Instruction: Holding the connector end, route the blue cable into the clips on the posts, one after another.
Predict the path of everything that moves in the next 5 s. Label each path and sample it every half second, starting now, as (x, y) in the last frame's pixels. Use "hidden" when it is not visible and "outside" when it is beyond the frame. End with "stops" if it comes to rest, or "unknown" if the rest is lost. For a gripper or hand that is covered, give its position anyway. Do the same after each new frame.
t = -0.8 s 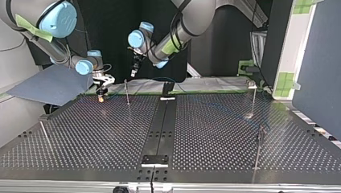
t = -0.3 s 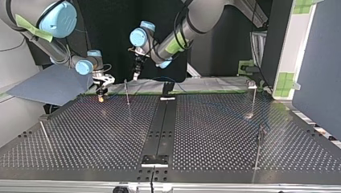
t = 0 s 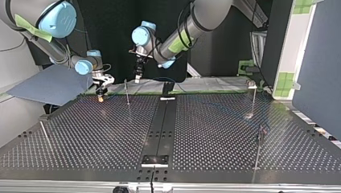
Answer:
blue cable: (198, 101) (198, 101) (198, 101) (197, 102) (194, 102) (192, 102) stops
robot's left gripper: (136, 78) (140, 81) (143, 76) (145, 73) (151, 67) (158, 60) (167, 51) (173, 45) stops
robot's right gripper: (104, 97) (104, 97) (104, 97) (102, 95) (96, 96) (88, 104) (83, 107) (87, 105) stops

